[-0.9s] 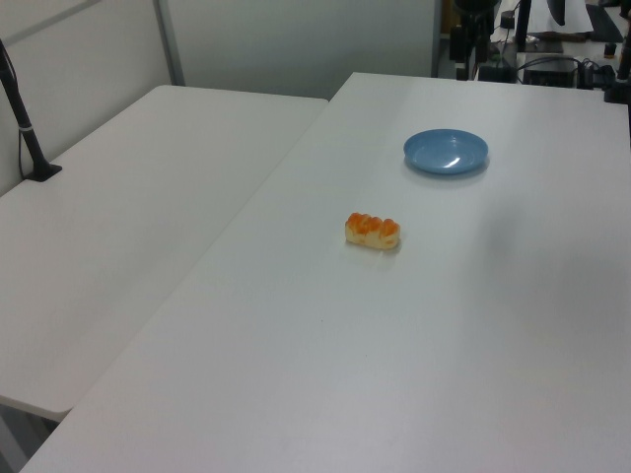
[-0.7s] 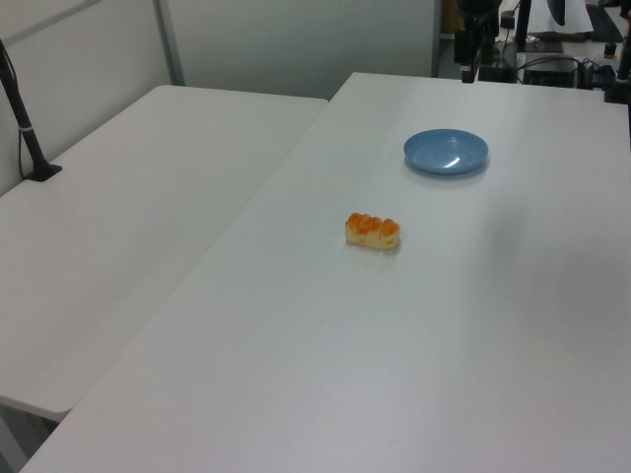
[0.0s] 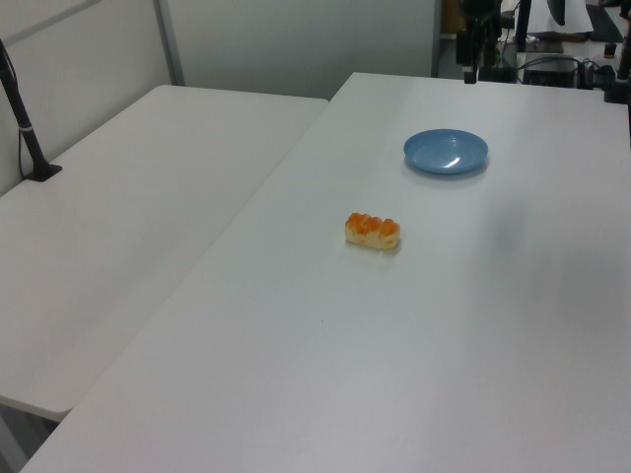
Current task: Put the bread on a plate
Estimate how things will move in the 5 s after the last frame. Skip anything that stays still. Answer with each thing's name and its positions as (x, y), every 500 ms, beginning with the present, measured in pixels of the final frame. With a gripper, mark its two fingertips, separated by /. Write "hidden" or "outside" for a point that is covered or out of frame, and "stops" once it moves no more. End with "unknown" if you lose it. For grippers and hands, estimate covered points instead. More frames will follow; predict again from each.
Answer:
small bread loaf: (373, 232) (373, 232) (373, 232) (373, 232) (378, 222) (415, 143) (445, 95) (445, 119) (445, 151) stops
gripper: (489, 68)/(471, 85) (437, 118)/(416, 134) (399, 182)/(377, 202) (388, 214)/(366, 236) (373, 233)/(357, 249) (414, 153)/(405, 162) (456, 91)/(447, 98) (447, 129)/(438, 137) (452, 131)/(433, 148) (461, 102)/(441, 119) (458, 94)/(437, 112)

